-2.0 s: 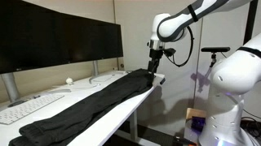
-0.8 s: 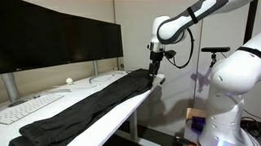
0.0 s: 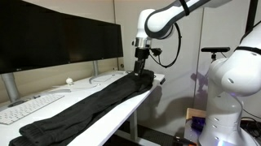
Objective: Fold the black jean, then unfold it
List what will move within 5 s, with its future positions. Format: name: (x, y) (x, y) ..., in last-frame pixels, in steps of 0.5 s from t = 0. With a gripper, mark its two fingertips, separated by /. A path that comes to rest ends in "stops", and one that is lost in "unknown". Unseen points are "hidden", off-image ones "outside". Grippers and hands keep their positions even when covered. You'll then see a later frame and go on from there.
gripper: (141, 75)/(137, 79) (116, 79)/(110, 85) (89, 79)/(79, 88) (67, 88)/(46, 101) (31, 124)/outside (28, 124)/outside (31, 112)/outside (39, 119)/outside (51, 124)/outside (53, 127)/outside (56, 131)/outside

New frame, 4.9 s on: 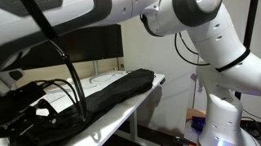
black jeans: (89, 108) (88, 108) (86, 109) (83, 110) (80, 109) (85, 106) (90, 102) (96, 97) (104, 90) (111, 86) (118, 81)
gripper: (56, 129)/outside (53, 137)/outside (40, 142)/outside (33, 141)/(27, 144) (27, 127)/(20, 131) (40, 106)/(34, 109) (63, 91)/(58, 93) (87, 81)/(84, 82) (101, 71)/(98, 71) (112, 64)/(110, 64) (124, 56)/(122, 56)

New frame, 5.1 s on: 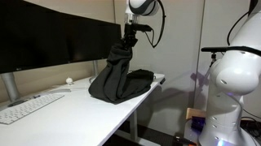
black jeans: (120, 80) (129, 78) (133, 79) (132, 80) (132, 81) stops
gripper: (128, 54)/(127, 54) (147, 50)/(146, 50) (153, 55)/(152, 55) (149, 58)/(148, 59) (149, 62)/(148, 62) (150, 66)/(149, 66) (150, 67)/(150, 67) (151, 66)/(148, 67) (151, 64)/(145, 66) (150, 59)/(144, 61) (148, 54)/(143, 55)

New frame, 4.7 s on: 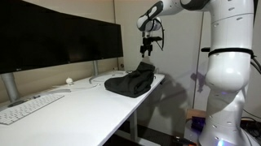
gripper: (149, 56)/(143, 58) (148, 53)/(142, 54) (147, 48)/(142, 49) (151, 43)/(146, 44) (151, 41)/(146, 41) (151, 41)/(146, 42) (153, 46)/(148, 46) (152, 51)/(147, 51) (152, 57)/(148, 56) (151, 60)/(147, 59) (151, 61)/(147, 60)

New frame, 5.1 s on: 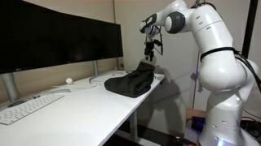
gripper: (151, 62)/(147, 60) (151, 64)/(147, 62) (150, 64)/(146, 61) (150, 65)/(145, 62) (149, 66)/(145, 63) stops

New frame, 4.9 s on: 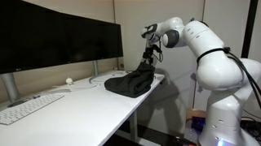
gripper: (150, 67)/(145, 64) (148, 69)/(143, 65) (148, 69)/(143, 66) (148, 70)/(144, 68) (148, 70)/(146, 69) (147, 70)/(147, 69) (146, 66)/(145, 66) (142, 59)/(142, 59) (138, 53)/(138, 53) (138, 51)/(138, 51) (135, 53)/(135, 53)

